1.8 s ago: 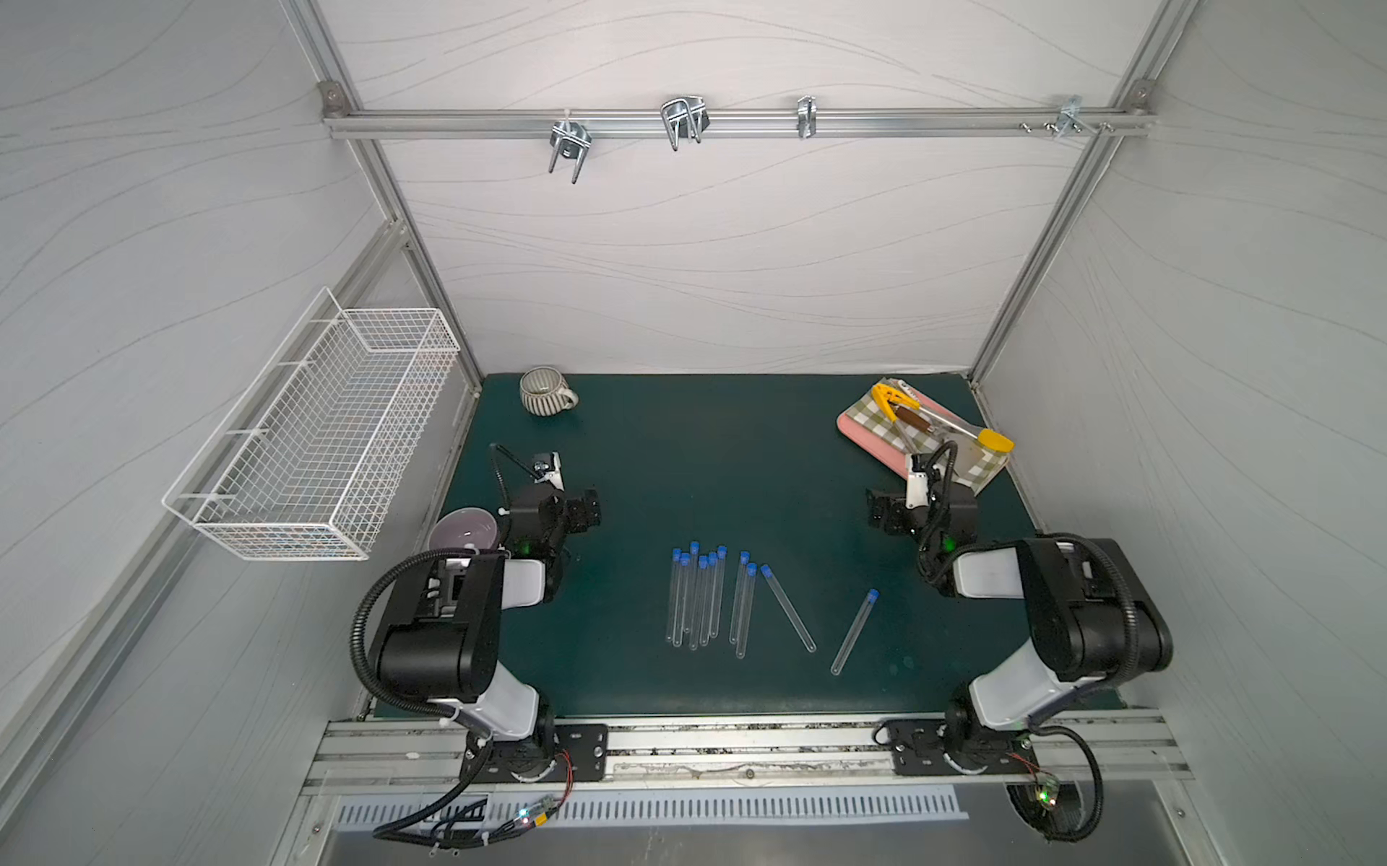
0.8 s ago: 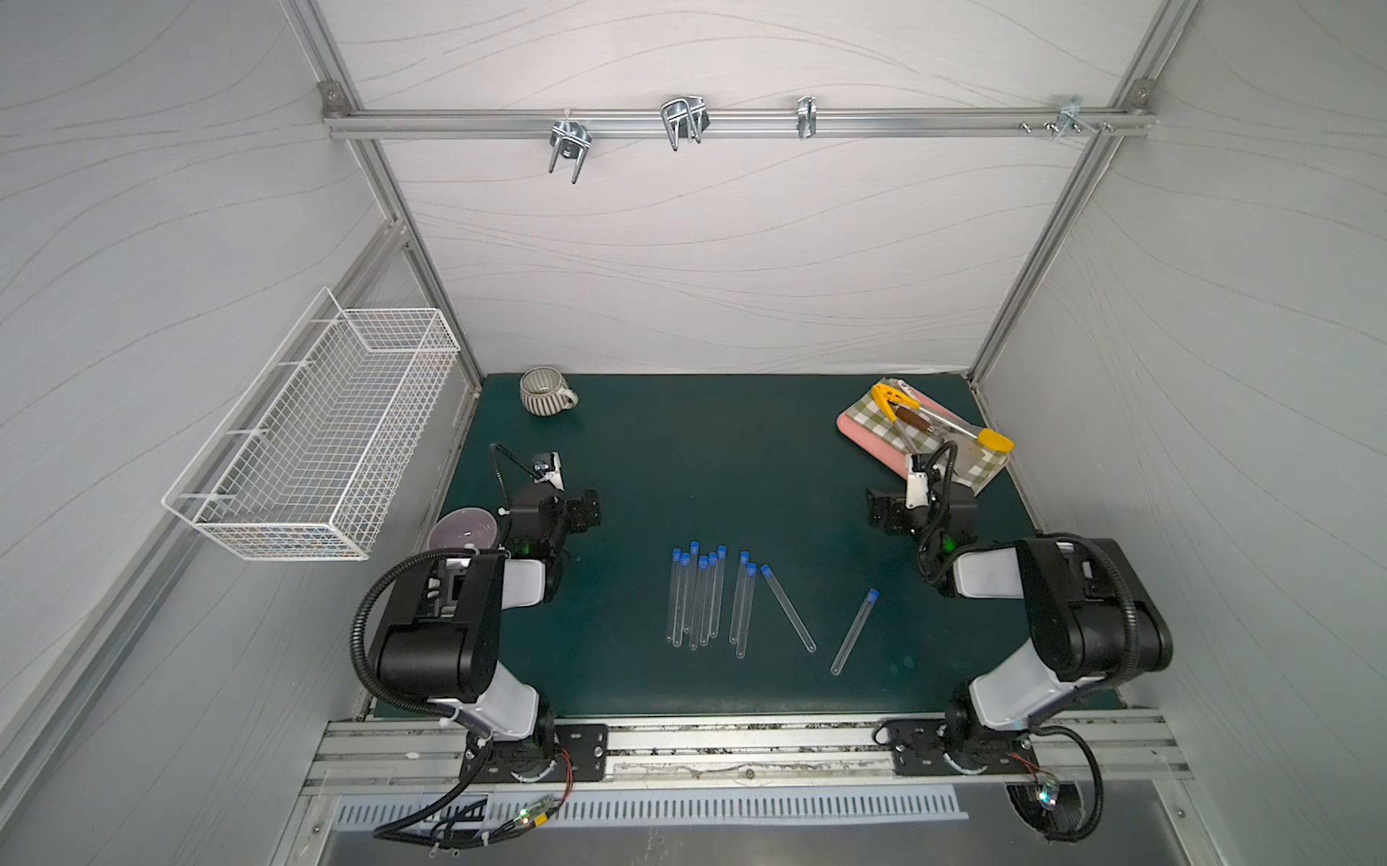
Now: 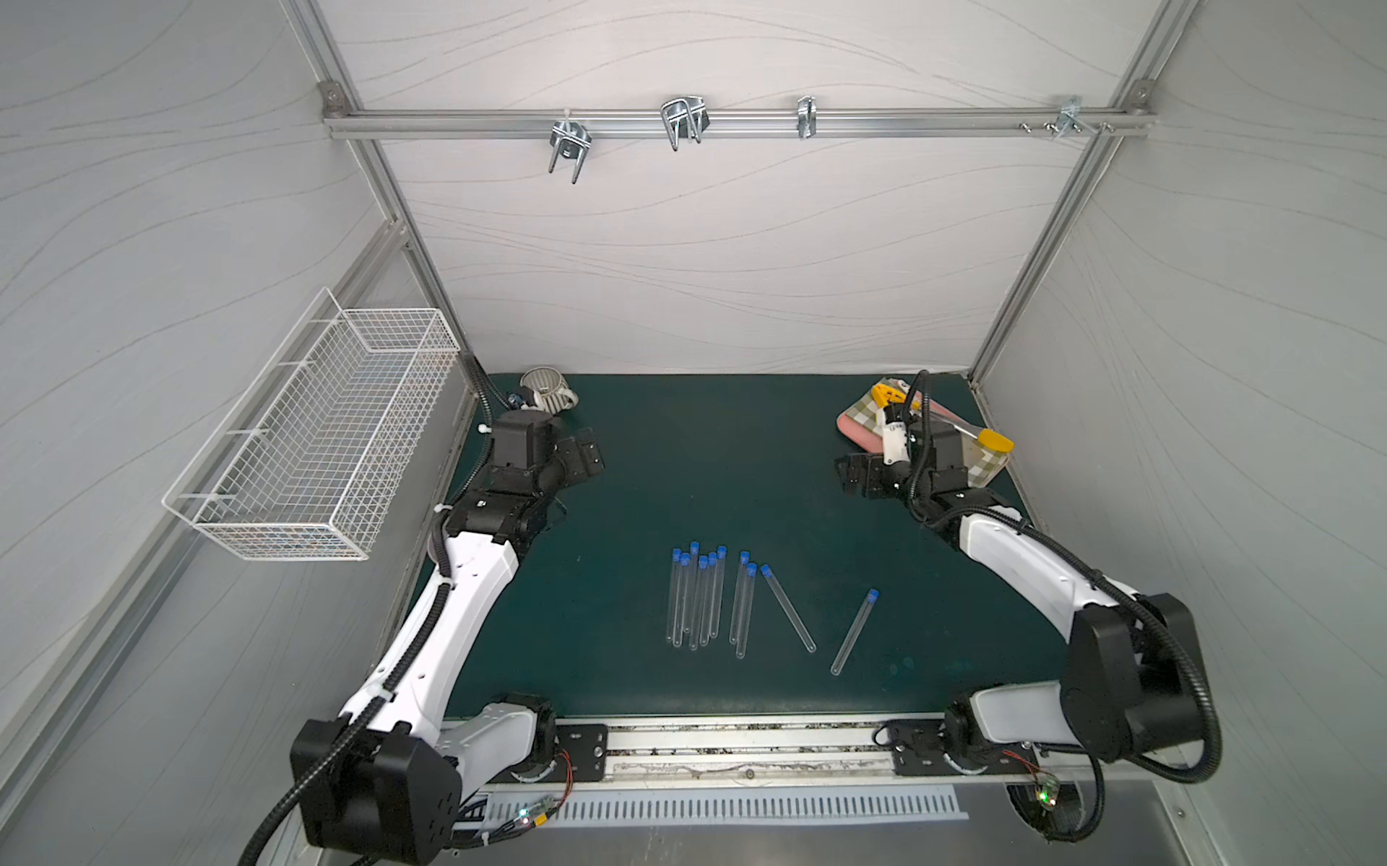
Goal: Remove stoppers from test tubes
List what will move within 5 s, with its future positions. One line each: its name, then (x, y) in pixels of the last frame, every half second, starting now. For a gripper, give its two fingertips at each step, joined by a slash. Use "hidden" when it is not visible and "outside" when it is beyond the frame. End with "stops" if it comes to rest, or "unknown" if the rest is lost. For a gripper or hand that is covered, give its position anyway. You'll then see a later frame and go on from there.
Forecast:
left gripper: (605, 468)/(598, 444) (625, 543)/(623, 515) (637, 582)/(638, 551) (659, 591)/(662, 562) (678, 591)/(683, 565) (683, 591)/(685, 567) (685, 593)/(689, 569) (683, 595)/(687, 574) (674, 594)/(667, 581) (670, 591)/(661, 582) (666, 582)/(657, 573)
right gripper: (839, 481)/(836, 461) (829, 519)/(826, 503) (823, 545)/(819, 531) (817, 560)/(813, 547) (813, 572)/(808, 561) stops

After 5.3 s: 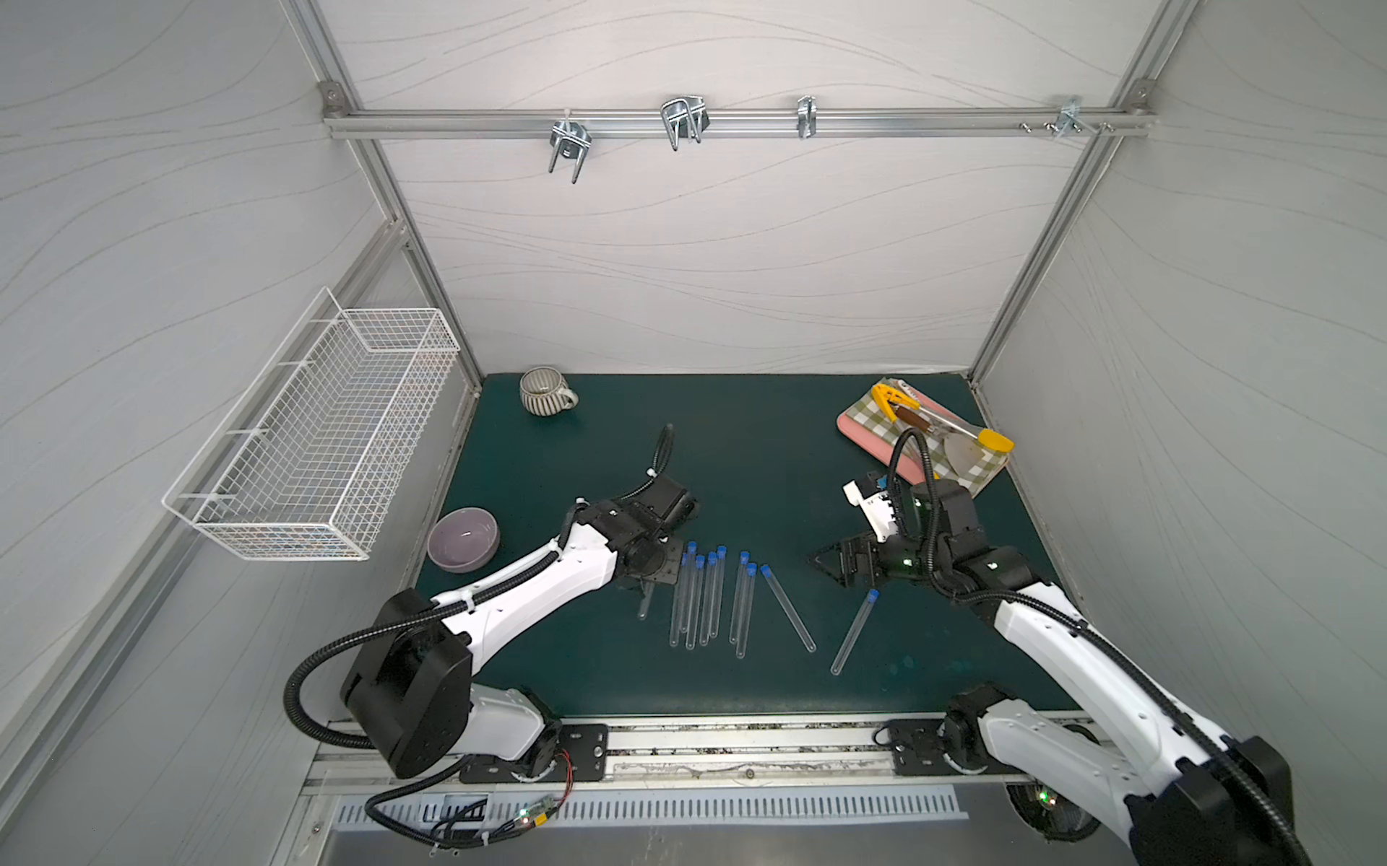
clear test tube: (655, 576) (663, 578) (674, 586) (698, 594) (714, 598) (719, 598) (724, 598) (728, 596) (733, 592) stops
blue stopper: hidden hidden (704, 539) (725, 549) (747, 559) (753, 560) (760, 560) hidden hidden hidden hidden
left gripper: (663, 576)/(655, 567) (671, 578)/(663, 569) (682, 586)/(674, 576) (705, 596)/(697, 586) (720, 600)/(712, 591) (726, 601)/(717, 591) (732, 602)/(723, 591) (737, 600)/(728, 589) (741, 596)/(733, 586) stops
right gripper: (815, 565)/(811, 556) (811, 553)/(808, 544) (810, 554)/(808, 546) (799, 563)/(797, 555) (782, 571)/(780, 562) (775, 574)/(772, 564) (767, 577)/(764, 566) (766, 575)/(763, 565) (771, 570)/(768, 562) (776, 565)/(774, 558) (787, 556)/(785, 550)

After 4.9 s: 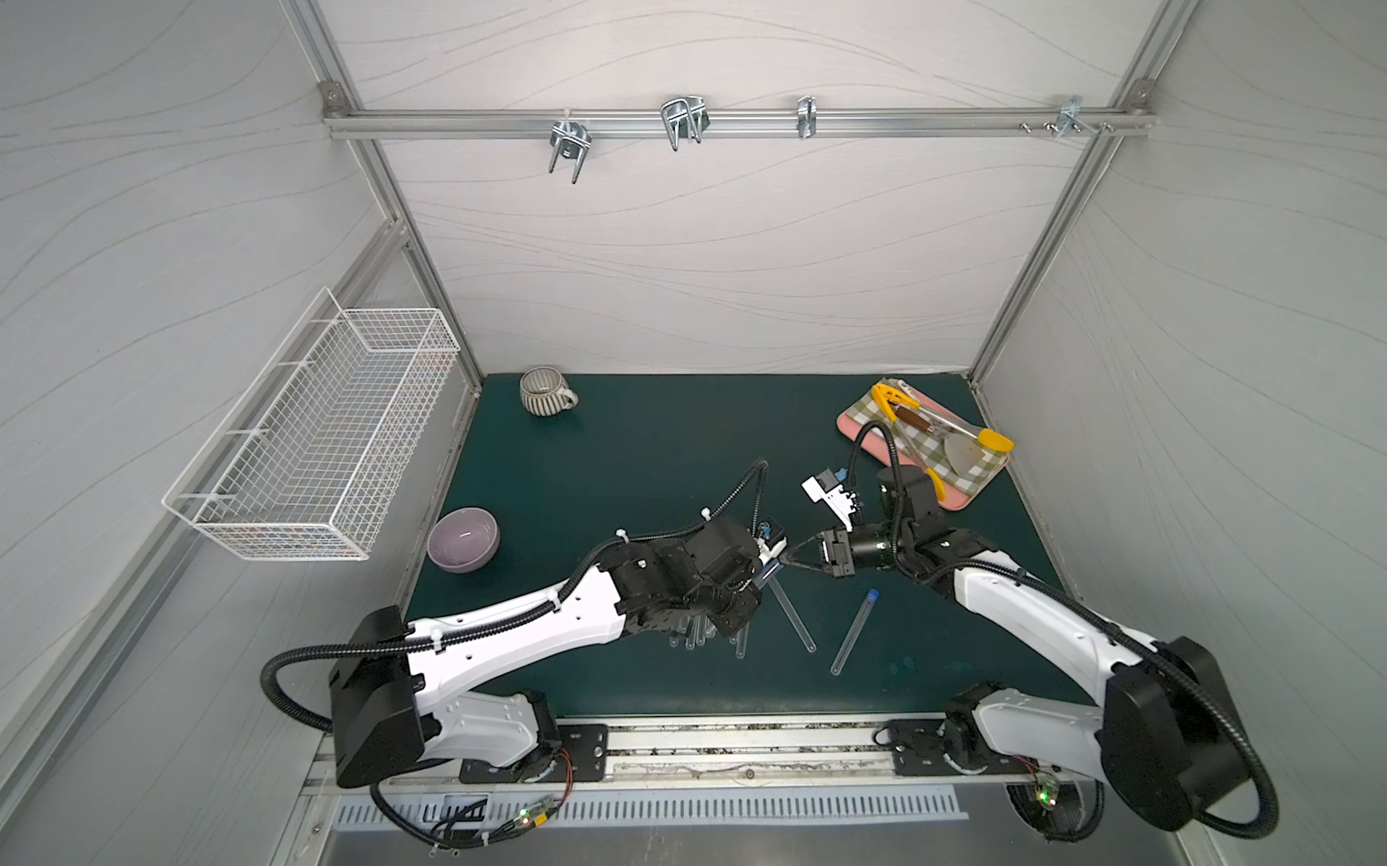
clear test tube: (741, 585) (712, 577) (683, 569) (665, 565) (660, 565) (652, 563) (641, 551) (635, 550) stops
left gripper: (750, 589)/(741, 578) (721, 580)/(711, 570) (692, 572)/(681, 563) (674, 567)/(663, 558) (669, 566)/(658, 557) (661, 561)/(650, 554) (652, 546)/(639, 540) (650, 543)/(634, 535) (663, 533)/(657, 509) (672, 543)/(673, 510) (676, 564)/(677, 532)
right gripper: (782, 561)/(780, 554) (799, 544)/(796, 538) (815, 527)/(813, 522) (824, 519)/(821, 514) (824, 523)/(820, 516) (822, 524)/(817, 515) (802, 520)/(797, 509) (793, 520)/(789, 509) (792, 530)/(787, 517) (793, 545)/(789, 532) (796, 559)/(792, 548)

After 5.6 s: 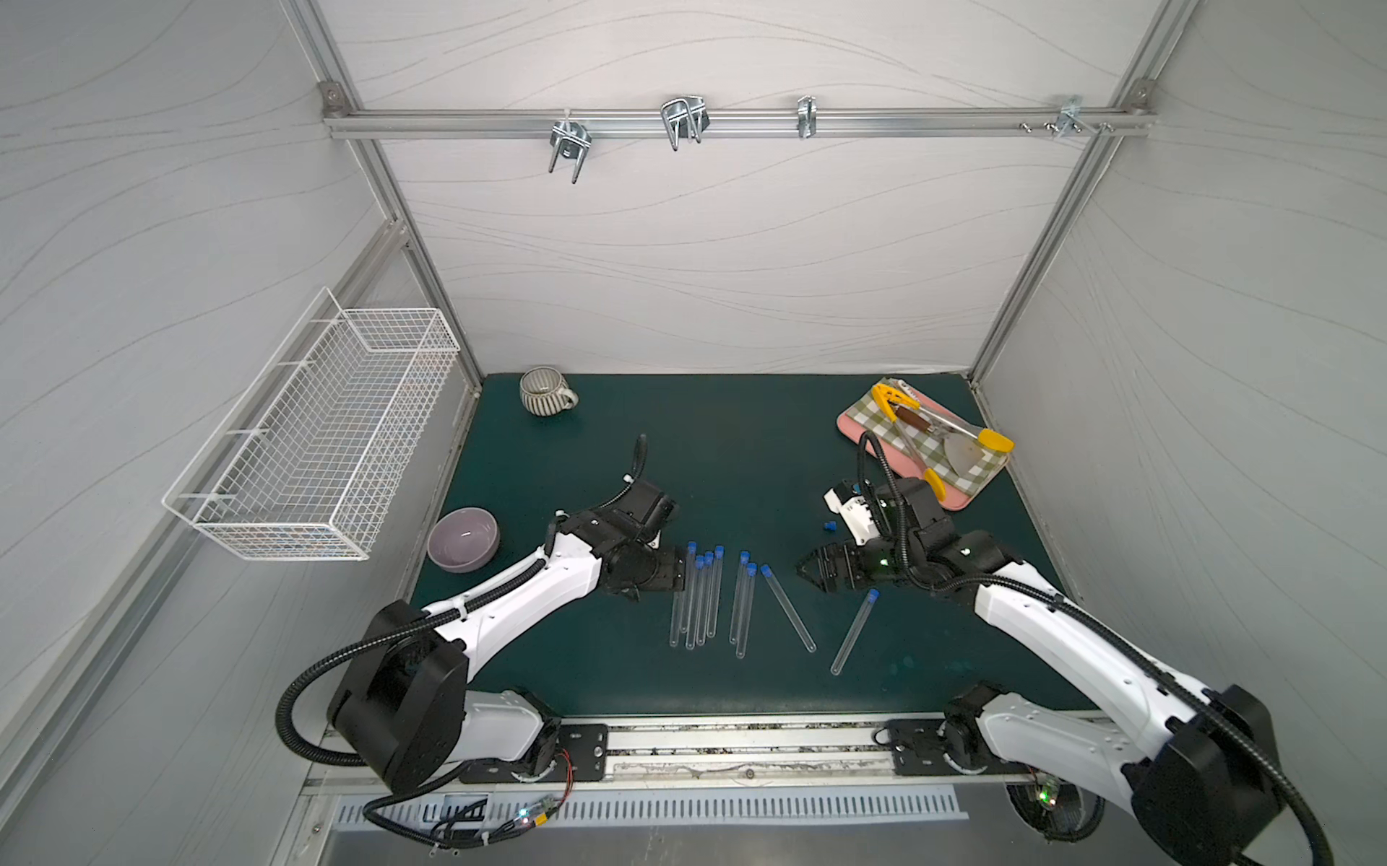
clear test tube: (678, 604) (678, 604) (678, 604) (677, 604) (673, 603) (665, 600) (661, 591) (670, 590) (687, 606) (704, 617) (711, 617)
blue stopper: hidden hidden (683, 559) hidden hidden hidden hidden (707, 546) (728, 567) (750, 582) (756, 585)
left gripper: (680, 589)/(683, 556) (679, 592)/(681, 560) (680, 595)/(681, 565) (683, 598)/(684, 569) (682, 598)/(676, 579) (674, 596)/(665, 586) (670, 587)/(661, 578) (678, 589)/(670, 580) (698, 608)/(689, 598) (713, 621)/(704, 608) (720, 621)/(711, 608)
right gripper: (800, 576)/(795, 565) (796, 580)/(791, 569) (794, 582)/(790, 571) (796, 579)/(792, 569) (799, 578)/(795, 567) (801, 578)/(797, 567) (802, 578)/(798, 567) (789, 577)/(784, 566) (772, 582)/(769, 572) (759, 587)/(756, 576) (754, 587)/(752, 580)

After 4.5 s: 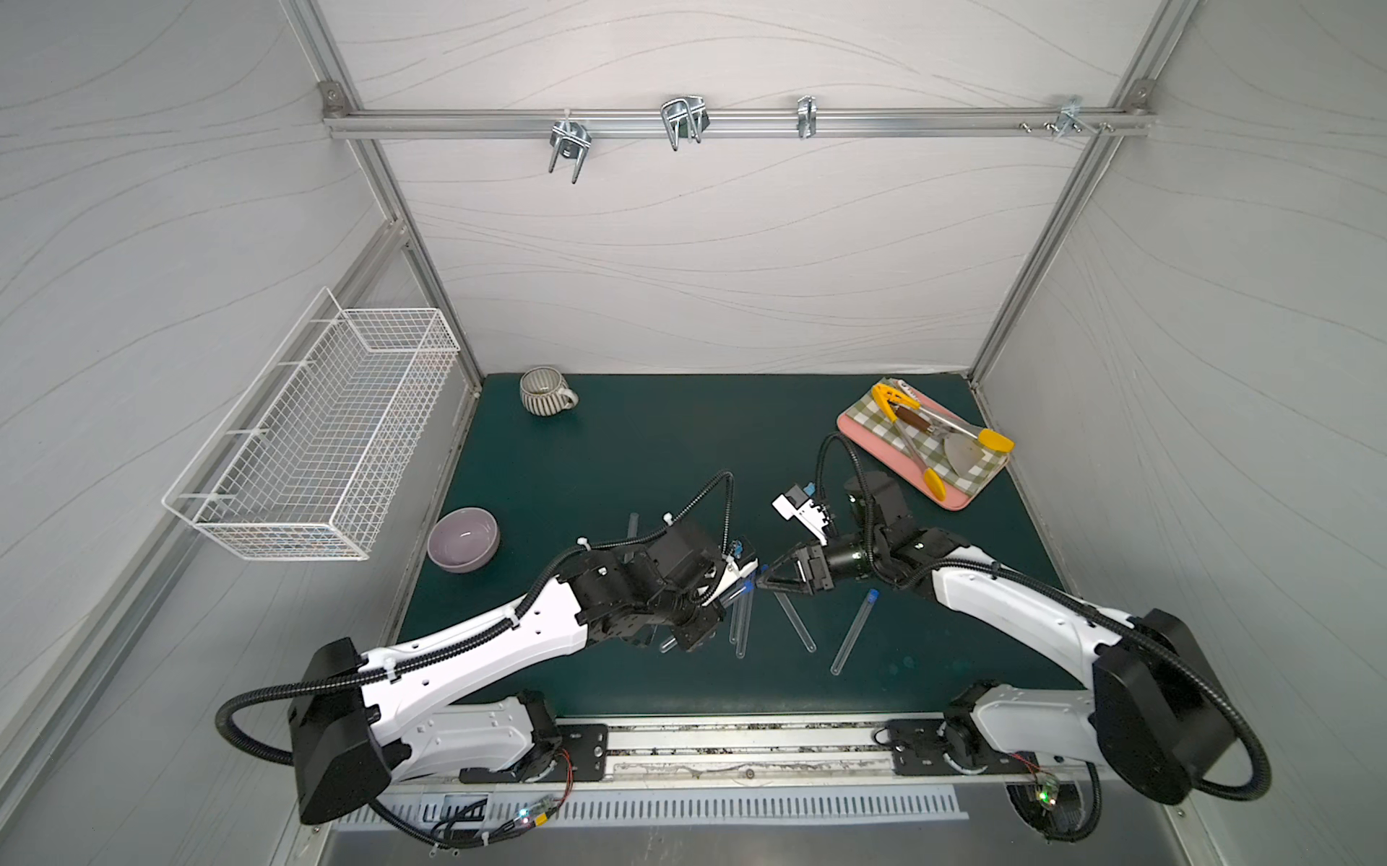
clear test tube: (704, 617) (711, 617) (711, 617) (711, 617) (711, 615) (720, 602) (715, 594) (710, 587) (700, 582) (684, 580) (672, 580)
blue stopper: (750, 582) (756, 585) (756, 585) (756, 585) (759, 585) hidden hidden hidden hidden hidden (834, 537)
left gripper: (713, 621)/(704, 608) (720, 621)/(711, 608) (720, 621)/(711, 608) (720, 621)/(711, 608) (720, 619)/(711, 606) (728, 608)/(720, 595) (723, 600)/(715, 588) (718, 592)/(710, 580) (709, 585)/(700, 575) (694, 581)/(684, 572) (683, 578)/(672, 570)
right gripper: (759, 587)/(756, 576) (754, 587)/(752, 580) (754, 587)/(752, 580) (754, 587)/(752, 580) (759, 587)/(756, 580) (765, 578)/(763, 572) (793, 561)/(790, 555) (820, 545)/(818, 538) (838, 535)/(836, 528) stops

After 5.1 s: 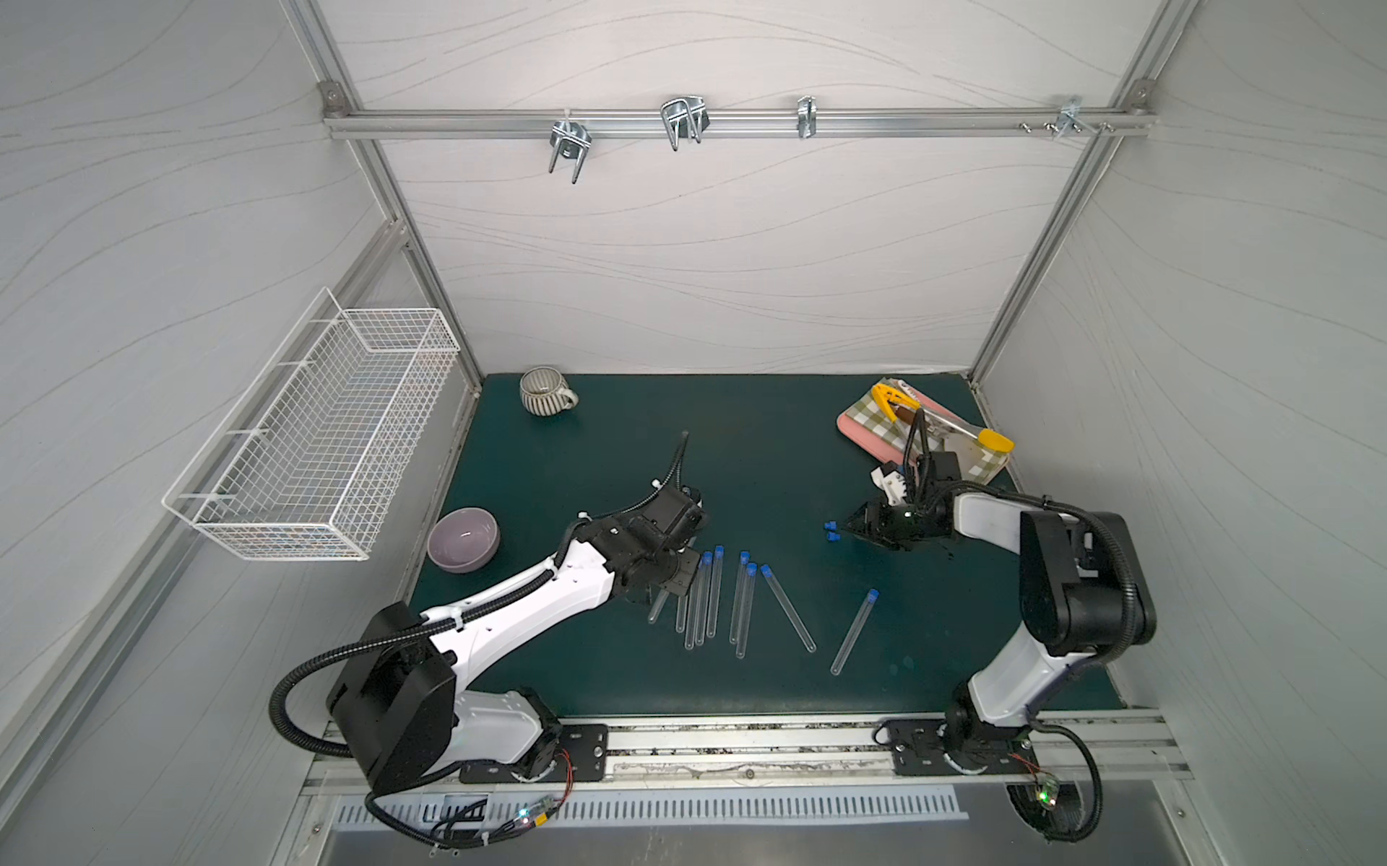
left gripper: (680, 578)/(670, 569) (668, 569)/(657, 561) (668, 559)/(657, 550) (668, 556)/(655, 548) (680, 554)/(670, 535) (688, 558)/(693, 526) (694, 575)/(698, 546) (696, 583)/(699, 557) (697, 584)/(696, 561) (695, 584)/(688, 567) (691, 582)/(680, 574)
right gripper: (845, 535)/(843, 522) (813, 526)/(808, 515) (800, 533)/(795, 522) (798, 533)/(793, 522) (803, 538)/(798, 527) (807, 554)/(802, 541) (798, 571)/(794, 560) stops

